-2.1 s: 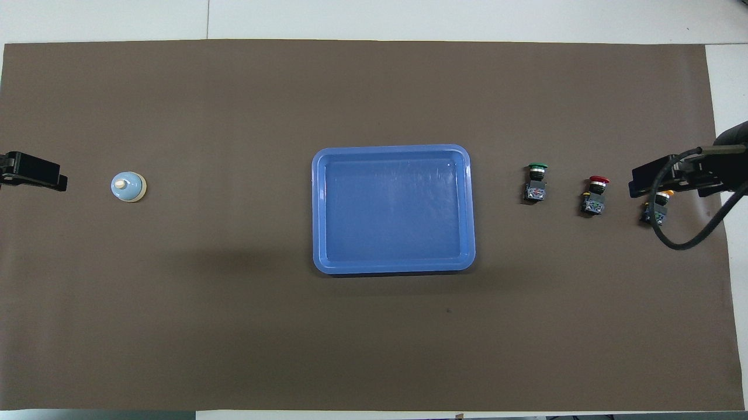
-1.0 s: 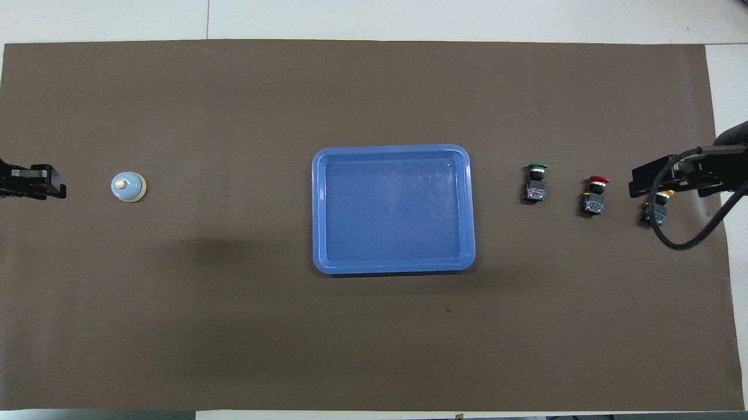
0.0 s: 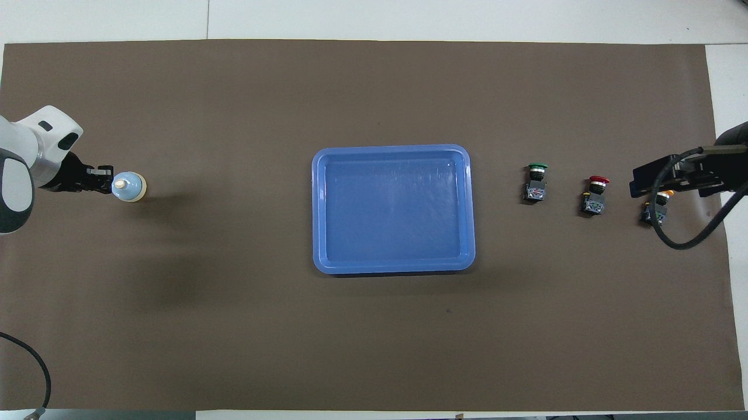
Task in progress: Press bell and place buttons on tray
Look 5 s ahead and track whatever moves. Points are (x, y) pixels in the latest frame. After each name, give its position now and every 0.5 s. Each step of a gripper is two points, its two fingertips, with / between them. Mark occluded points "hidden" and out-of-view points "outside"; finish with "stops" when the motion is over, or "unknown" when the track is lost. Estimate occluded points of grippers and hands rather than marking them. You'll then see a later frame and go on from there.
green push button: (535, 183) (535, 183) (535, 183) (535, 183) (535, 183) (535, 183) (535, 183) (528, 173) hidden (442, 202) (441, 203)
robot's left gripper: (111, 184)/(111, 184) (115, 183)/(115, 183) (100, 190)/(86, 192) (72, 212)/(16, 219) (82, 223)/(26, 228) (84, 223)/(27, 228) (77, 223)/(19, 228) (71, 220)/(11, 224) (80, 213)/(20, 215) stops
robot's right gripper: (701, 188)/(637, 189) (701, 188)/(637, 189) (701, 188)/(637, 189) (640, 186)/(585, 188) (570, 178)/(526, 180) (561, 182)/(521, 182) (546, 184)/(522, 183) (543, 180)/(523, 180) (481, 181)/(460, 183) (451, 199)/(432, 201) (457, 202)/(429, 202)

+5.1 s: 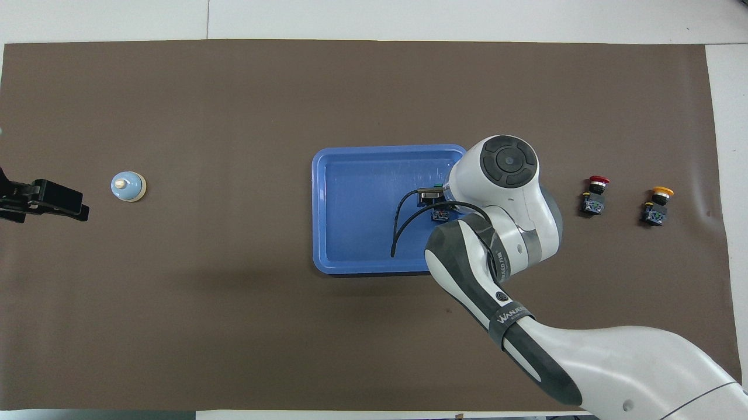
red push button: (595, 196) (595, 196) (595, 196) (595, 196) (595, 196) (586, 179) (575, 160) hidden hidden hidden (397, 194)
robot's right gripper: (462, 202)/(429, 202) (518, 180)/(473, 176) (622, 171)/(576, 165) (617, 195)/(576, 187) (615, 203)/(575, 194) (600, 204)/(583, 200) (603, 178)/(583, 177) (482, 177)/(462, 175) (405, 199)/(387, 198) (404, 200)/(387, 198) (451, 187)/(409, 173)

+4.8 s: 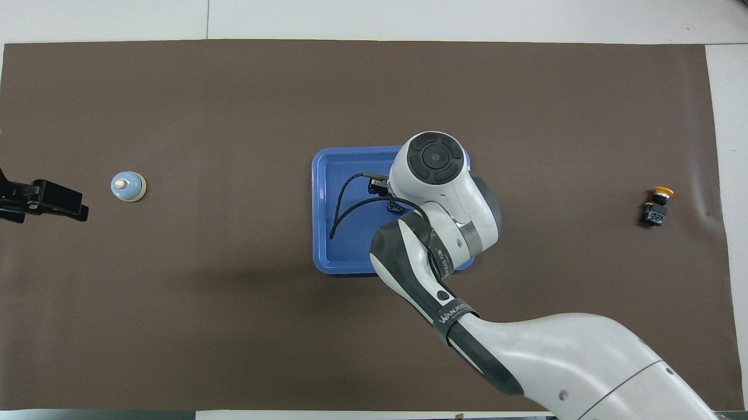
yellow push button: (657, 207) hidden (657, 207) (657, 207) (657, 207) (651, 206) (645, 204) (590, 177) (417, 196) hidden hidden
robot's right gripper: (416, 200)/(385, 192) (533, 167)/(487, 153) (666, 175)/(621, 163) (681, 196)/(638, 182) (682, 205)/(639, 193) (664, 207)/(629, 196) (649, 206)/(632, 201) (574, 163)/(553, 163) (426, 193)/(407, 196) (367, 209)/(350, 212) (369, 206)/(352, 209)

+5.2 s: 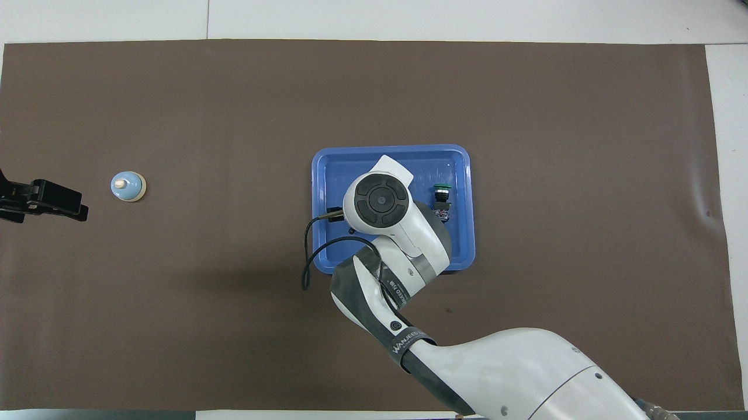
robot's left gripper: (78, 213)/(18, 216) (78, 213)/(18, 216) (78, 213)/(18, 216) (79, 212)/(19, 215) (71, 201)/(17, 204) (64, 177)/(64, 177) (95, 168)/(94, 168) (115, 179)/(115, 179) (92, 169)/(81, 171) (60, 188)/outside (67, 197)/(8, 204)
robot's right gripper: (368, 208)/(351, 211) (399, 193)/(356, 195) (532, 167)/(482, 168) (642, 187)/(584, 192) (696, 212)/(632, 214) (694, 205)/(629, 208) stops

